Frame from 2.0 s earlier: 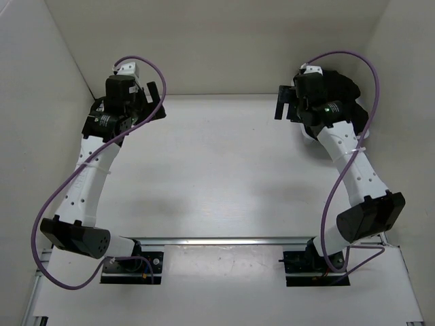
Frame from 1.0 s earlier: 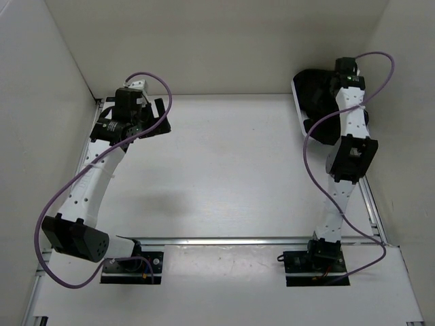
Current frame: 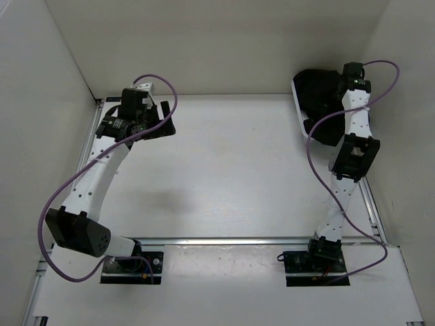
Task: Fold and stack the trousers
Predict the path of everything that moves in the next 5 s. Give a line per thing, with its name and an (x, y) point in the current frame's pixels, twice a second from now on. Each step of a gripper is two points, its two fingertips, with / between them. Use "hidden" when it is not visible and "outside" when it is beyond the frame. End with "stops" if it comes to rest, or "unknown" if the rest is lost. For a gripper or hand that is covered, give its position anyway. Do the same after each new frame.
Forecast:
black trousers: (330, 105) (330, 105) (330, 105) (330, 104) (329, 82) (283, 121) (271, 138) (271, 139) (271, 134) (269, 87) (199, 126)
robot's left gripper: (152, 134)/(174, 130) (152, 132)/(174, 128) (155, 134)/(177, 131) (154, 134)/(176, 130) (152, 128)/(174, 123) (131, 110)/(157, 103) (178, 149)/(200, 148) (200, 166)/(218, 166) (203, 159)/(203, 159) (160, 71)/(160, 71) (101, 68)/(101, 68)
robot's right gripper: (329, 112)/(329, 112) (339, 69)/(362, 81) (333, 121)/(351, 128) (335, 123)/(335, 123) (329, 51)/(329, 51) (220, 116)/(232, 113) (291, 107)/(317, 113) (310, 115)/(328, 126) (320, 111)/(320, 111) (335, 45)/(335, 45) (233, 73)/(240, 71)

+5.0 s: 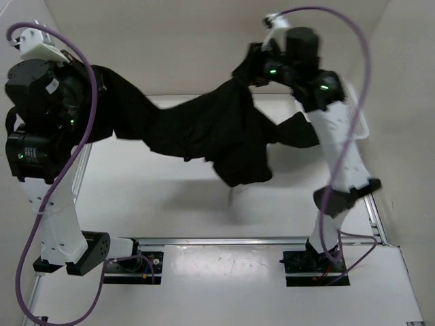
black trousers: (198, 125) (210, 161) (212, 167) (213, 166) (227, 171) (238, 179) (241, 180) (234, 173) (231, 179) stops
robot's left gripper: (101, 68)/(101, 68) (111, 104)/(126, 96) (162, 164)/(183, 158) (181, 167)/(181, 167) (166, 149)/(166, 149) (156, 156)/(167, 152) (164, 184)/(164, 184) (127, 143)/(127, 143) (95, 143)/(111, 127) (124, 156)/(137, 145) (135, 166)/(150, 154)
robot's right gripper: (232, 73)/(240, 72) (253, 125)/(274, 125) (234, 194)/(255, 193) (222, 193)/(222, 193) (286, 166)/(286, 166) (260, 163)/(277, 164) (237, 228)/(259, 224) (257, 215)/(257, 215) (266, 193)/(289, 196) (272, 212)/(293, 221) (284, 170)/(301, 183)

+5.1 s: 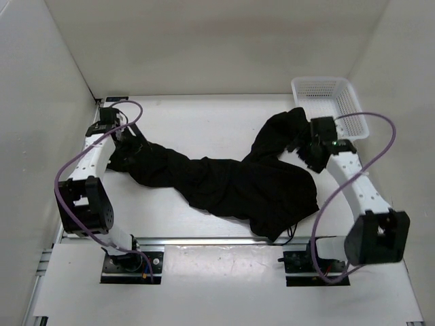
black trousers: (231, 181) (231, 181) (231, 181) (231, 181) (231, 180) (229, 178) (224, 178) (223, 178) (223, 178) (220, 171) (217, 165)
robot's left gripper: (135, 161)/(150, 149) (137, 155)/(153, 145) (138, 156)/(153, 145) (137, 155)/(153, 144) (136, 154)/(153, 143) (134, 151)/(150, 140) (116, 152)/(133, 139) (128, 171)/(142, 158) (144, 175)/(144, 175) (126, 126)/(126, 126) (95, 141)/(106, 128)
robot's right gripper: (291, 152)/(308, 165) (306, 136)/(320, 147) (313, 136)/(321, 142) (316, 136)/(316, 136) (318, 129)/(318, 129) (271, 91)/(271, 91) (220, 99)/(241, 101) (269, 164)/(281, 166) (265, 206)/(287, 213) (268, 212)/(268, 212) (281, 202)/(286, 204)

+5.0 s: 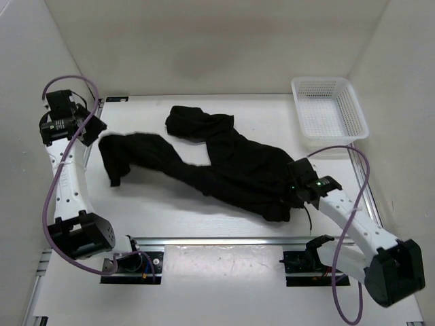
black trousers: (217, 165) (215, 178) (214, 181) (212, 181) (194, 172) (194, 173) (194, 173) (194, 171) (203, 161) (216, 163) (216, 164)
robot's left gripper: (97, 136)/(105, 127) (139, 115)/(158, 106) (177, 129)/(194, 123) (165, 122)/(165, 122) (110, 97)/(124, 86) (128, 132)/(128, 132) (128, 188)/(140, 176) (131, 193)/(137, 183) (126, 148)/(126, 148) (116, 156)/(116, 156) (105, 162)/(119, 145)
robot's right gripper: (281, 201)/(283, 202) (277, 157)/(298, 166) (293, 164)/(310, 179) (292, 179)/(294, 180) (285, 146)/(291, 149) (285, 166)/(286, 166) (274, 197)/(289, 209) (276, 193)/(279, 197) (299, 158)/(299, 158) (317, 182)/(317, 182) (315, 188)/(315, 188)

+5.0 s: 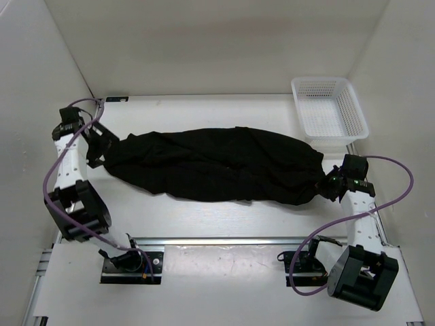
black trousers: (216, 164) (216, 164) (209, 164) (205, 162) (204, 162) (204, 162) (201, 155) (201, 157) (206, 171) stops
robot's left gripper: (105, 162)/(119, 145) (125, 158)/(132, 152) (113, 116)/(113, 116) (110, 131)/(123, 120) (105, 182)/(116, 167) (111, 175)/(120, 162) (111, 161)/(111, 161) (87, 133)/(87, 133) (83, 153)/(97, 136) (127, 169)/(140, 159) (144, 174)/(144, 174)
robot's right gripper: (315, 188)/(315, 188) (315, 188)/(315, 188) (315, 188)/(315, 188) (315, 189)/(315, 189) (313, 188)/(313, 188) (313, 188)/(313, 188) (313, 188)/(313, 188) (315, 185)/(315, 185) (322, 178)/(335, 194) (279, 180)/(281, 181) (296, 185)/(313, 198)

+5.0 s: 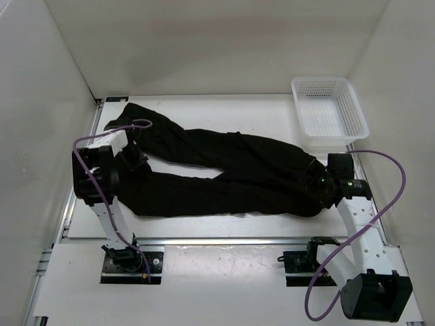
black trousers: (207, 171) (206, 166) (205, 161) (205, 162) (205, 161) (205, 160) (205, 160) (206, 161) (210, 164) (217, 167) (217, 168)
robot's left gripper: (144, 174)/(144, 174) (128, 148)/(128, 148) (99, 165)/(113, 149) (100, 154)/(112, 139) (110, 163)/(121, 151) (111, 158)/(122, 147) (117, 154)/(130, 142) (117, 152)/(129, 141) (118, 169)/(129, 160) (118, 165)/(128, 158) (122, 155)/(134, 148)
robot's right gripper: (296, 185)/(313, 198) (293, 184)/(310, 198) (293, 185)/(309, 199) (285, 197)/(300, 213) (275, 207)/(283, 220) (282, 202)/(284, 206) (285, 198)/(289, 203) (292, 200)/(292, 200) (307, 201)/(307, 201) (320, 199)/(320, 199) (316, 198)/(316, 198)

